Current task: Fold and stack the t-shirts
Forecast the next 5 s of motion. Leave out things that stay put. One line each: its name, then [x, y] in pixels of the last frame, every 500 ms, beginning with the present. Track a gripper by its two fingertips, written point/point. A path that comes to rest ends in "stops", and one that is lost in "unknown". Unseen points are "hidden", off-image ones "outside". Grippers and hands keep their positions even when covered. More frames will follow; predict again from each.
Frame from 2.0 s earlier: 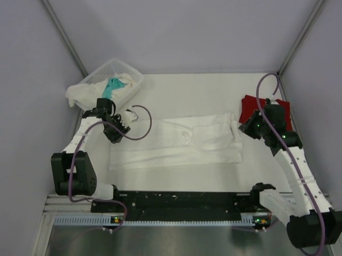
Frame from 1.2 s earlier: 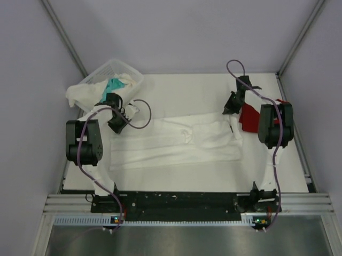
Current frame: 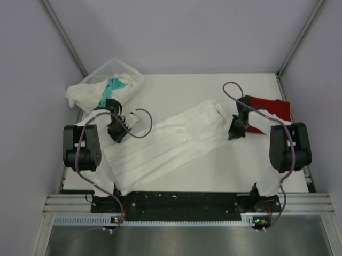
white t-shirt with daisy print: [170, 145] [175, 141] [178, 139] [178, 139] [178, 139] [178, 139] [184, 123] [184, 120] [183, 118] stops
robot's left gripper: [118, 141]/[120, 142] [132, 157]/[133, 160] [139, 162]/[138, 170] [137, 175]/[133, 186] [137, 175]/[132, 186] [138, 176]/[138, 176] [157, 133]/[157, 133] [158, 121]/[158, 121] [158, 119]/[158, 119] [159, 112]/[160, 116] [153, 104]/[156, 110]
robot's right gripper: [229, 138]/[230, 138] [217, 98]/[217, 98] [208, 90]/[215, 89] [186, 181]/[183, 169] [187, 196]/[182, 186] [182, 188]/[182, 188] [198, 140]/[198, 140] [199, 129]/[200, 129] [203, 120]/[203, 120] [206, 119]/[207, 120] [206, 116]/[213, 113]

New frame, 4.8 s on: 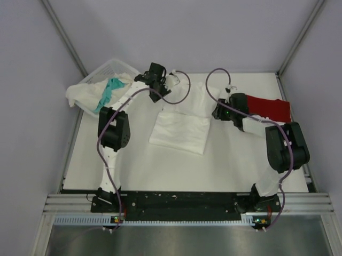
white t-shirt with daisy print: [185, 117] [185, 117] [186, 118] [186, 122] [185, 145] [183, 141] [186, 137] [189, 134] stops
robot's left gripper: [154, 94]/[158, 100] [155, 133]/[154, 140] [155, 140]/[154, 147] [153, 147]/[153, 147] [142, 163]/[142, 163] [155, 127]/[155, 127] [163, 110]/[163, 110] [168, 111]/[168, 111] [161, 98]/[163, 102] [164, 138]/[164, 138] [161, 144]/[161, 144]
robot's right gripper: [212, 114]/[218, 114] [198, 151]/[199, 142] [198, 152]/[198, 146] [200, 154]/[200, 154] [198, 176]/[198, 175] [211, 142]/[211, 141] [213, 123]/[214, 123] [214, 124]/[215, 123] [223, 112]/[229, 112] [209, 126]/[209, 126] [215, 129]/[215, 129]

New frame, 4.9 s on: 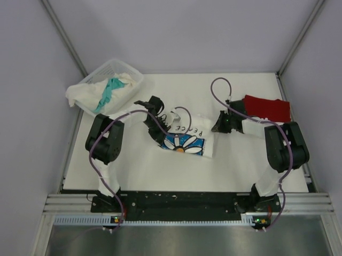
white t-shirt with daisy print: [189, 133] [189, 133] [188, 135] [188, 135] [188, 134] [188, 133] [188, 132] [195, 131] [225, 125] [252, 115] [260, 111]
robot's left gripper: [162, 144]/[162, 144] [161, 138]/[161, 138] [161, 145]/[161, 145] [171, 109]/[171, 110] [170, 114]/[171, 114] [166, 107]/[169, 109] [152, 102]/[155, 104] [145, 105]/[148, 108] [142, 106]/[146, 109] [142, 108]/[146, 111] [142, 108]/[147, 113]
robot's right gripper: [213, 129]/[213, 130] [208, 125]/[208, 125] [211, 155]/[211, 155] [213, 122]/[213, 123] [216, 129]/[217, 129] [213, 121]/[225, 124] [209, 124]/[210, 125] [218, 118]/[218, 118] [243, 108]/[243, 107] [266, 93]/[267, 92] [279, 85]/[280, 85]

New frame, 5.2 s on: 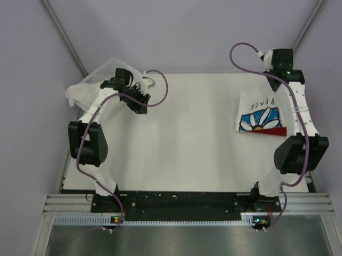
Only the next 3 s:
white t-shirt with daisy print: [262, 110] [264, 114] [268, 116] stops
robot's left gripper: [142, 108]/[147, 113] [141, 109]/[145, 114] [135, 104]/[145, 115] [126, 117]/[139, 130] [122, 132]/[138, 138] stops
robot's right gripper: [283, 86]/[284, 85] [290, 96]/[291, 96] [293, 93]/[314, 87] [247, 98]/[269, 93] [232, 132]/[251, 130] [236, 138]/[254, 138] [237, 137]/[255, 138]

